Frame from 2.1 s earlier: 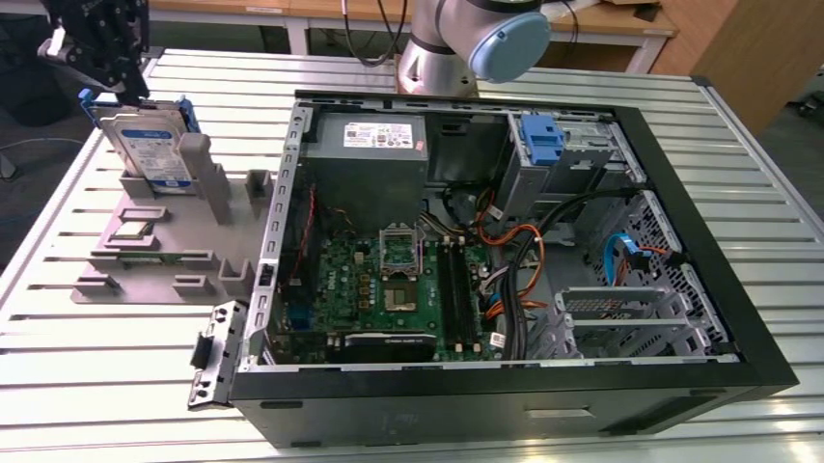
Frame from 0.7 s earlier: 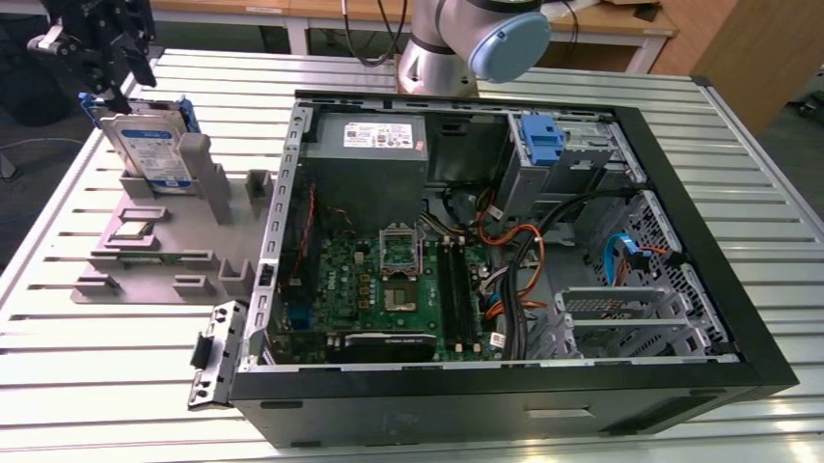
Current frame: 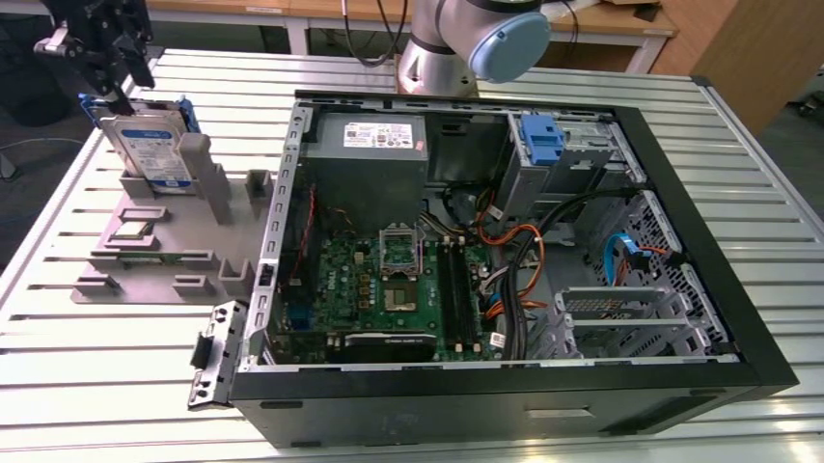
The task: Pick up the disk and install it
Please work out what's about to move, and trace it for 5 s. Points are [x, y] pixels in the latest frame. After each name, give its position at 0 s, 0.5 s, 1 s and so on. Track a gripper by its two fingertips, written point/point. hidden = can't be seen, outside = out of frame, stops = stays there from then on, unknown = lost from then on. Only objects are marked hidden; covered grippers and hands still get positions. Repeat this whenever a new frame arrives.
black robot gripper: [125, 114]/[147, 86] [127, 116]/[147, 88] [129, 118]/[147, 89] [130, 119]/[147, 91] [131, 120]/[148, 92] [132, 122]/[148, 93] [133, 124]/[149, 96] [135, 126]/[150, 98] stops

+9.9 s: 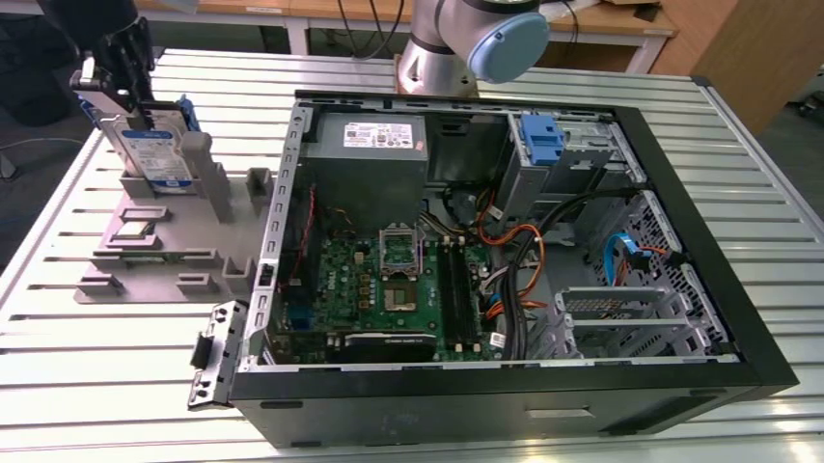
hard disk in blue caddy: [148, 143] [148, 142] [147, 140] [146, 136] [144, 132] [143, 130] [142, 129] [141, 126] [139, 122] [137, 117] [135, 113]
black robot gripper: [140, 129]/[147, 116] [140, 128]/[146, 115] [138, 125]/[145, 112] [136, 121]/[143, 108] [134, 116]/[140, 103] [133, 114]/[139, 102] [132, 113]/[139, 100] [131, 111]/[137, 98] [128, 105]/[135, 92] [126, 100]/[132, 87] [123, 94]/[129, 82]

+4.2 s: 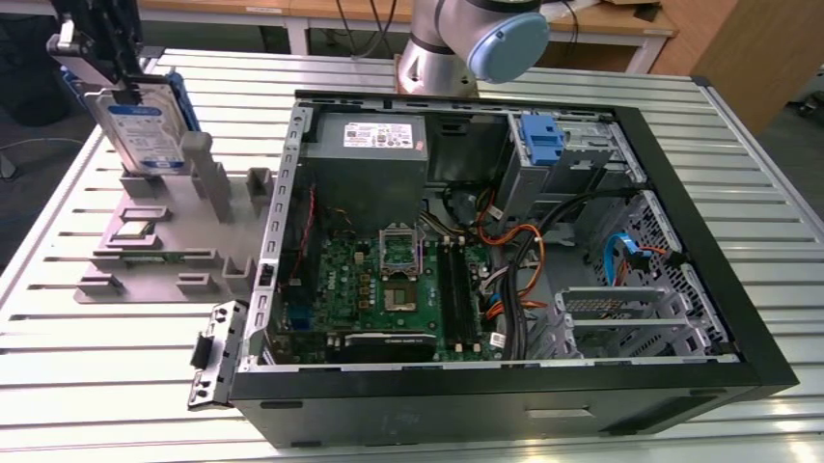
hard disk in blue caddy: [138, 120] [136, 115] [134, 111] [132, 107] [130, 102] [129, 100] [127, 98] [123, 89] [120, 81] [117, 73] [114, 65]
black robot gripper: [127, 103]/[134, 90] [125, 97]/[131, 85] [122, 92]/[128, 80] [119, 86]/[126, 74] [116, 81]/[123, 69] [115, 79]/[121, 67] [112, 76]/[118, 64] [107, 65]/[114, 53] [102, 54]/[109, 43] [97, 45]/[103, 33] [91, 36]/[97, 24]

